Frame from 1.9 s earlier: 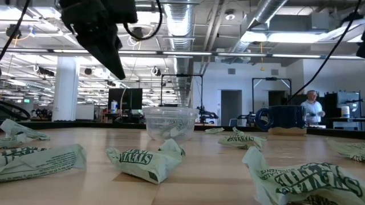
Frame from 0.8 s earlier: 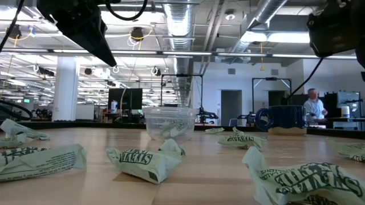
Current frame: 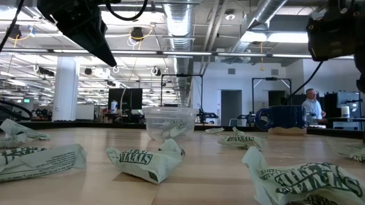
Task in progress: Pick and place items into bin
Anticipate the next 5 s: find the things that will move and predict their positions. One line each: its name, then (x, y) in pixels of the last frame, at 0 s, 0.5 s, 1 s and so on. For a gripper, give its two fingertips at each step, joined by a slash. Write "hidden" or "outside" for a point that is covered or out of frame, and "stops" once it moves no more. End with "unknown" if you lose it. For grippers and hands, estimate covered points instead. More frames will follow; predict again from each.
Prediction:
green stevia packet: (351, 150) (351, 150) (353, 150) (352, 150) (327, 138) (248, 92) (195, 86) (172, 122) (171, 125) stops
robot's left gripper: (115, 65)/(114, 64) (115, 65)/(114, 64) (115, 64)/(114, 64) (116, 64)/(115, 64) (116, 64)/(115, 64) (117, 63)/(116, 63) (103, 72)/(102, 73) (98, 74)/(97, 75) (54, 95)/(48, 94) (31, 116)/(26, 117) (32, 117)/(27, 117)
robot's right gripper: outside (348, 143)/(351, 146) (349, 145)/(351, 146) (342, 165)/(343, 164) (326, 154)/(326, 153) (228, 87)/(228, 87) (182, 86)/(182, 86) (174, 87)/(176, 87) (203, 85)/(204, 85) (230, 78)/(230, 77) (232, 75)/(232, 74)

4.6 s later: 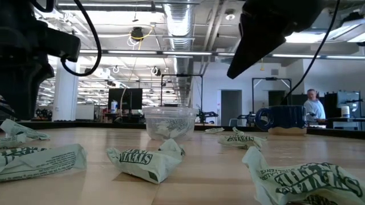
green stevia packet: (23, 131) (23, 131) (23, 131) (34, 129) (81, 107) (157, 60) (164, 89) (175, 118) stops
robot's left gripper: (30, 117)/(25, 117) (31, 121)/(24, 123) (23, 137)/(12, 142) (24, 139)/(19, 141) (71, 113)/(71, 113) (158, 70)/(158, 70) (167, 94)/(167, 94) (166, 95)/(166, 94) (137, 89)/(136, 86) (130, 63)/(127, 60) (146, 36)/(144, 34)
robot's right gripper: (231, 77)/(231, 76) (232, 75)/(232, 74) (231, 75)/(232, 74) (232, 76)/(232, 75) (234, 76)/(235, 75) (240, 75)/(240, 73) (243, 70)/(243, 69) (243, 70)/(243, 69) (320, 69)/(312, 68) outside outside

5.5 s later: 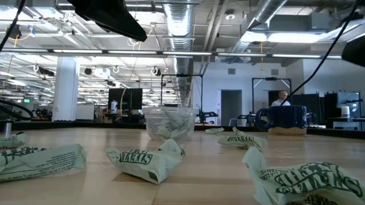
green stevia packet: hidden hidden hidden hidden hidden hidden (229, 84) (197, 85) (173, 95) (164, 107) (162, 111)
robot's left gripper: (146, 38)/(145, 36) (146, 38)/(145, 36) (146, 38)/(144, 36) (146, 38)/(144, 36) (145, 38)/(144, 36) (145, 38)/(144, 36) (146, 38)/(146, 36) (118, 68)/(117, 68) (101, 80)/(99, 80) (71, 88)/(65, 86) (35, 79)/(24, 74)
robot's right gripper: outside outside outside outside outside outside (265, 100)/(265, 100) (174, 86)/(174, 86) (167, 89)/(167, 89) (178, 88)/(179, 89) (241, 59)/(239, 59)

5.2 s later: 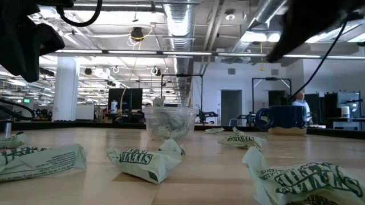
green stevia packet: (9, 141) (9, 141) (9, 141) (11, 141) (31, 118) (111, 87) (170, 75) (167, 102) (173, 117) stops
robot's left gripper: (34, 79)/(22, 74) (19, 116)/outside (23, 146)/(2, 151) (32, 145)/(19, 149) (44, 132)/(43, 132) (162, 41)/(162, 41) (182, 80)/(182, 80) (174, 97)/(174, 97) (173, 97)/(172, 96) (157, 48)/(156, 44) (139, 44)/(137, 39)
robot's right gripper: (271, 61)/(269, 62) (293, 56)/(291, 58) (287, 55)/(286, 56) (285, 53)/(284, 54) (285, 52)/(284, 54) (280, 48)/(280, 49) (278, 46)/(279, 48) (275, 44)/(275, 46) (270, 48)/(271, 51) (291, 94)/(288, 94) (279, 120)/(279, 117)

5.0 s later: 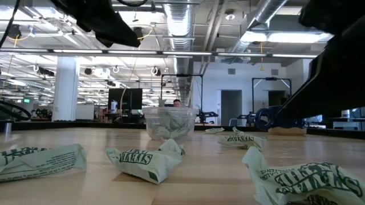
green stevia packet: (242, 141) (242, 141) (242, 141) (238, 138) (216, 118) (173, 85) (174, 98) (176, 115) stops
robot's left gripper: (139, 44)/(137, 39) (137, 42)/(134, 37) (135, 32)/(132, 25) (134, 31)/(130, 24) (134, 31)/(130, 24) (134, 32)/(130, 25) (133, 32)/(129, 26) (130, 36)/(126, 29) (34, 90)/(24, 82) outside outside
robot's right gripper: (279, 120)/(279, 117) (256, 139)/(258, 133) (251, 148)/(253, 142) (251, 147)/(252, 145) (225, 120)/(225, 120) (182, 92)/(182, 92) (181, 98)/(182, 98) (185, 96)/(188, 93) (233, 78)/(236, 77) (243, 74)/(246, 73) (240, 74)/(243, 73)

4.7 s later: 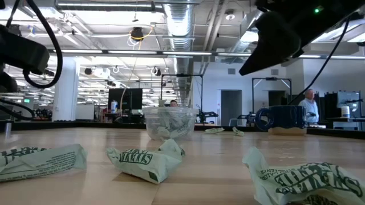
green stevia packet: hidden hidden hidden (113, 55) (155, 75) (164, 91) (166, 103) (168, 110) stops
robot's left gripper: outside outside outside (118, 58)/(118, 59) (165, 81)/(165, 81) (167, 100)/(167, 100) (165, 101)/(165, 101) (160, 85)/(161, 85) (156, 49)/(156, 48) (142, 45)/(142, 45) (124, 37)/(122, 32)
robot's right gripper: (241, 74)/(244, 73) (240, 74)/(243, 73) (240, 74)/(243, 73) (240, 74)/(244, 73) (240, 74)/(244, 73) (240, 73)/(243, 73) (239, 73)/(243, 72) (239, 79)/(243, 77) (245, 91)/(248, 94) (240, 105)/(244, 106) (234, 122)/(243, 124)

